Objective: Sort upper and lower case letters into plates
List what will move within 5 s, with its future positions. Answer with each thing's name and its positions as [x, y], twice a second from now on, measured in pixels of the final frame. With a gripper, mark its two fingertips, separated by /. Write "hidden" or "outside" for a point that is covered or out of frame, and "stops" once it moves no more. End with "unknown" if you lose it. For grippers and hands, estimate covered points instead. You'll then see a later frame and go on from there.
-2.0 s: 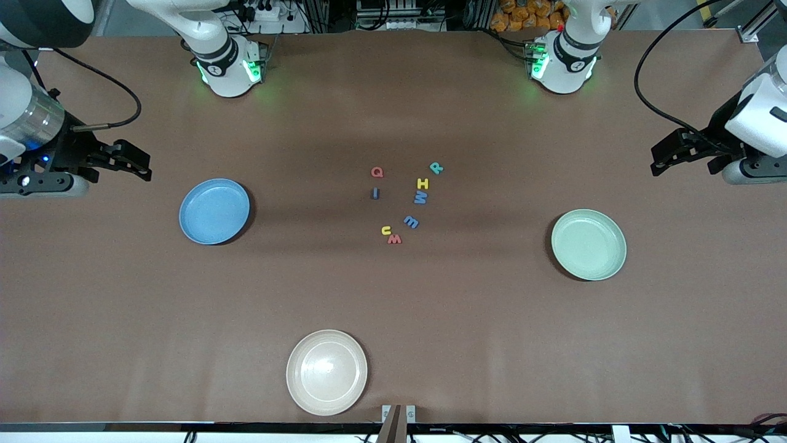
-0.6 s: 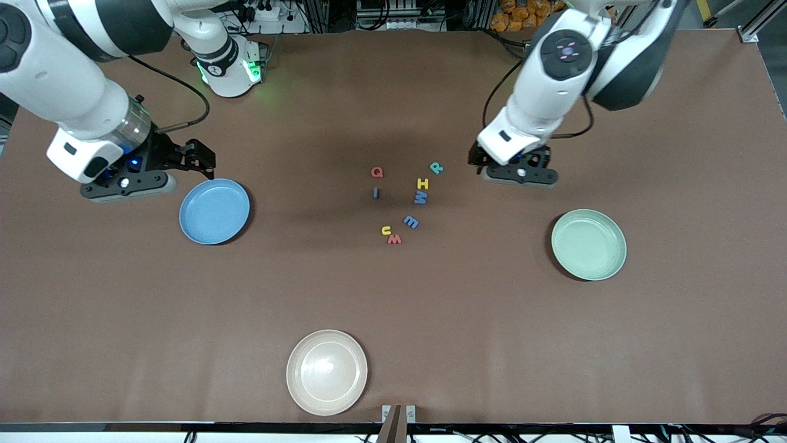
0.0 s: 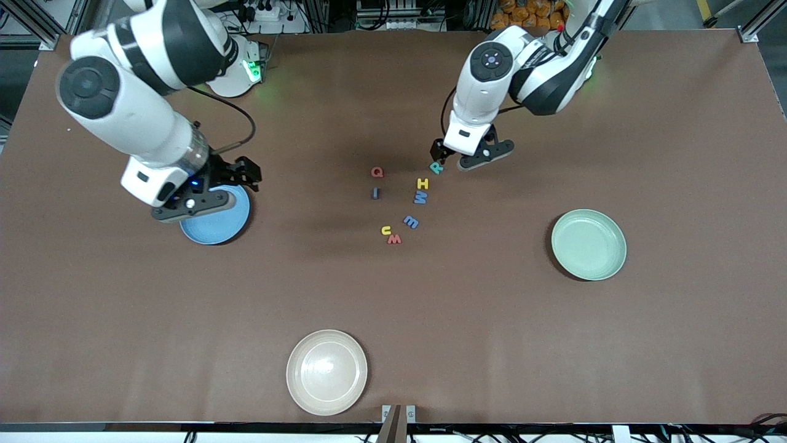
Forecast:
teal letter R: [437, 167] [437, 167] [437, 167] [437, 167] [437, 167] [437, 168] [441, 173] [475, 203] [533, 213] [593, 222] [614, 233]
robot's left gripper: [442, 162]/[474, 150] [429, 163]/[454, 145] [427, 167]/[449, 151] [431, 166]/[452, 152] [432, 171]/[451, 158] [429, 171]/[449, 158] [432, 172]/[440, 166] [466, 204]/[474, 200] [531, 219]/[541, 215] [605, 223]/[616, 221] [608, 230]/[619, 229]
robot's right gripper: [211, 197]/[253, 187] [258, 209]/[297, 202] [296, 210]/[332, 204] [298, 211]/[334, 206] [310, 208]/[345, 203] [316, 208]/[350, 203] [321, 207]/[354, 202] [324, 206]/[357, 201] [345, 199]/[377, 194] [356, 195]/[386, 191] [358, 195]/[388, 192]

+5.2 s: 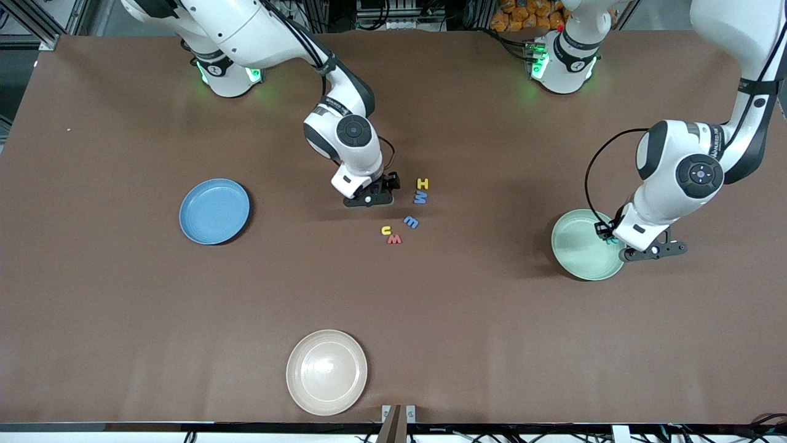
teal letter R: [611, 239] hidden [596, 256] stops
robot's left gripper: [605, 237]/[616, 236] [569, 241]/[603, 236] [523, 230]/[559, 229] [484, 214]/[519, 216] [440, 201]/[474, 204] [416, 190]/[446, 192] [409, 184]/[438, 186] [412, 185]/[436, 186] [418, 190]/[429, 190] [437, 205]/[449, 204] [509, 225]/[522, 224]
robot's right gripper: [358, 194]/[388, 192] [364, 195]/[383, 193] [371, 195]/[377, 194] [375, 198]/[379, 198] [327, 196]/[331, 196] [245, 208]/[249, 208] [201, 214]/[204, 215] [204, 211]/[213, 212] [188, 208]/[218, 209] [201, 210]/[233, 210] [240, 210]/[273, 211]

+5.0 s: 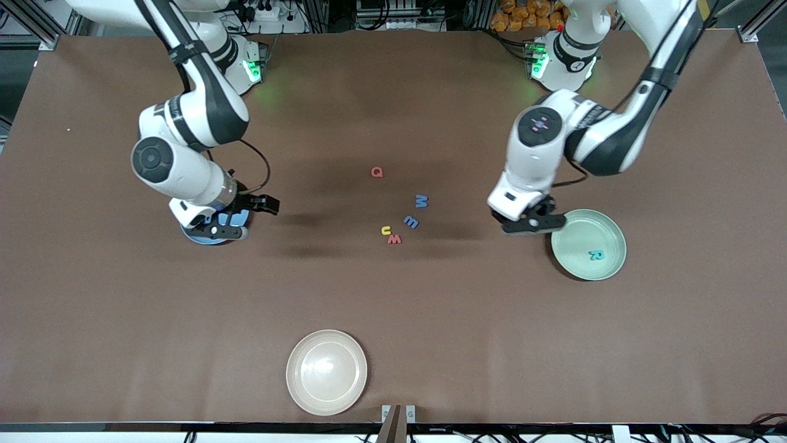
robot's left gripper: [510, 226]/[523, 224] [583, 238]/[597, 238] [596, 242]/[609, 242] [587, 247]/[614, 246] [579, 243]/[616, 241] [557, 238]/[595, 239] [527, 234]/[565, 236] [505, 230]/[543, 230] [500, 229]/[537, 229] [491, 229]/[527, 227] [482, 228]/[518, 224]
robot's right gripper: [240, 210]/[273, 211] [297, 214]/[330, 218] [341, 233]/[375, 230] [362, 234]/[394, 231] [367, 230]/[398, 227] [370, 230]/[398, 227] [370, 230]/[398, 227] [373, 230]/[396, 227] [376, 231]/[396, 228] [379, 232]/[395, 230] [383, 232]/[392, 231]

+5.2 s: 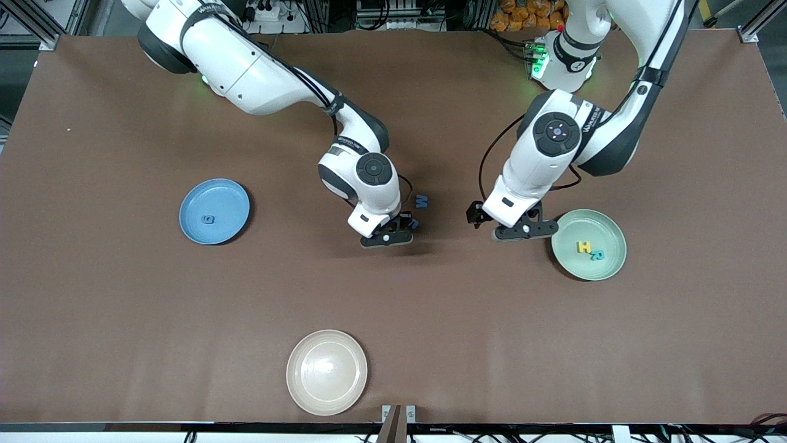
robot's left gripper: [476, 225]/[511, 221] [449, 217]/[484, 215] [414, 206]/[445, 208] [408, 203]/[433, 206] [409, 201]/[432, 204] [411, 202]/[432, 204] [413, 201]/[431, 203] [413, 201]/[430, 203] [416, 208]/[427, 209] [475, 234]/[488, 232] [572, 245]/[586, 244]
robot's right gripper: [383, 232]/[392, 231] [364, 239]/[373, 238] [306, 234]/[316, 235] [254, 243]/[264, 243] [203, 237]/[213, 237] [190, 222]/[200, 223] [196, 212]/[207, 213] [182, 211]/[213, 215] [184, 216]/[216, 220] [207, 221]/[238, 228] [268, 227]/[297, 241]

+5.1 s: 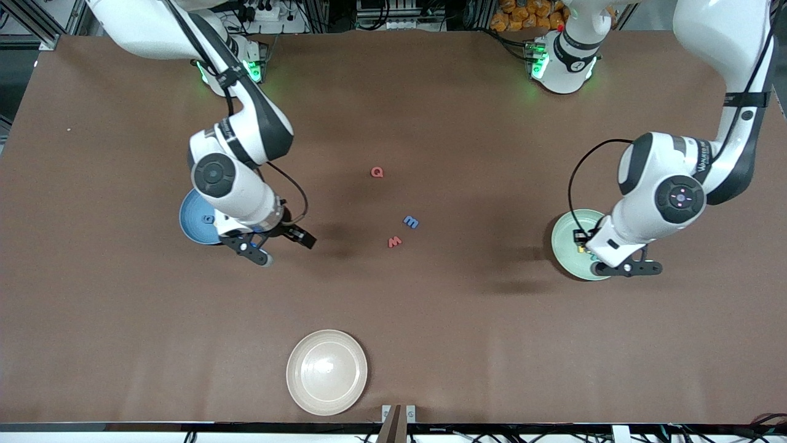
robot's left gripper: [585, 244]/[599, 244] [599, 241]/[617, 239] [600, 243]/[639, 240] [604, 233]/[647, 231] [576, 226]/[619, 223] [539, 217]/[581, 213] [526, 212]/[567, 210] [525, 212]/[566, 209] [518, 210]/[558, 207] [507, 209]/[547, 207] [478, 211]/[516, 205]
robot's right gripper: [281, 228]/[310, 244] [335, 232]/[359, 254] [371, 235]/[392, 257] [385, 231]/[405, 253] [383, 232]/[403, 254] [385, 234]/[401, 252] [387, 235]/[400, 249] [389, 237]/[399, 248] [392, 240]/[398, 246] [376, 245]/[382, 252] [328, 244]/[336, 251]

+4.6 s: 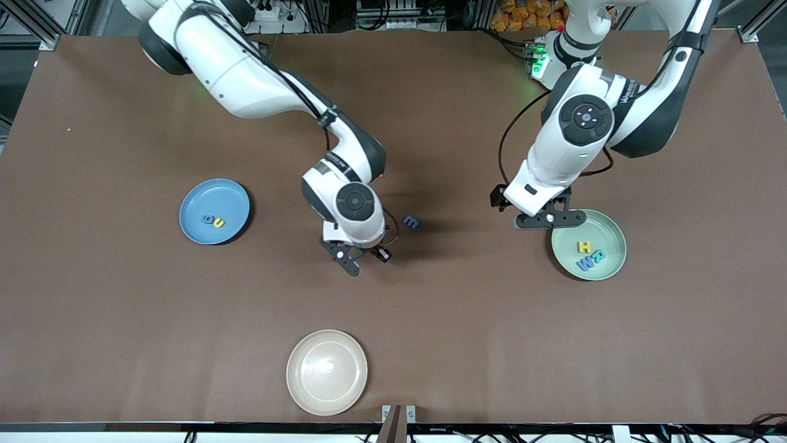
robot's left gripper: [501, 209]/[541, 206] [469, 211]/[506, 205] [419, 200]/[452, 188] [392, 197]/[420, 182] [377, 194]/[402, 178] [371, 188]/[394, 174] [366, 184]/[388, 172] [366, 183]/[385, 172] stops
robot's right gripper: [368, 245]/[375, 252] [311, 245]/[319, 252] [227, 236]/[237, 240] [191, 225]/[200, 228] [204, 213]/[212, 215] [199, 209]/[219, 213] [205, 212]/[235, 219] [218, 213]/[248, 221] [229, 213]/[259, 222] stops

